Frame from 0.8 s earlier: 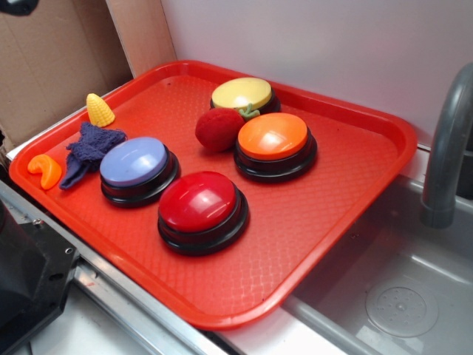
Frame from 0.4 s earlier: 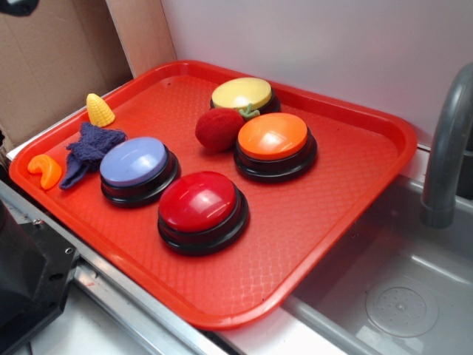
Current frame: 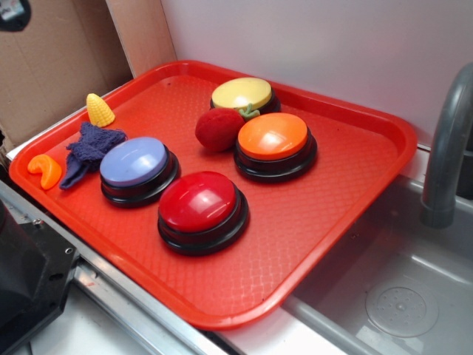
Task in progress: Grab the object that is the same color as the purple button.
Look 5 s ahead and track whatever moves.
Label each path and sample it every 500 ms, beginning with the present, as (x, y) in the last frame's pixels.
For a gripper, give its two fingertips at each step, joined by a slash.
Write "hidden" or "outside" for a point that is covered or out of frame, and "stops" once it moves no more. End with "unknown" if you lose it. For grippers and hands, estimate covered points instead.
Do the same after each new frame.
purple cloth: (90, 152) (90, 152) (90, 152) (90, 152) (90, 152) (90, 152) (90, 152) (88, 153) (86, 154) (84, 148) (82, 105)
robot's right gripper: outside/(14, 28) outside/(18, 43) outside/(46, 64) (16, 100)/(71, 81) (42, 118)/(92, 99) (63, 137)/(110, 120) (78, 146)/(122, 129) (85, 143)/(113, 132) (87, 142)/(106, 135) (82, 126)/(97, 121) (93, 81)/(108, 79)

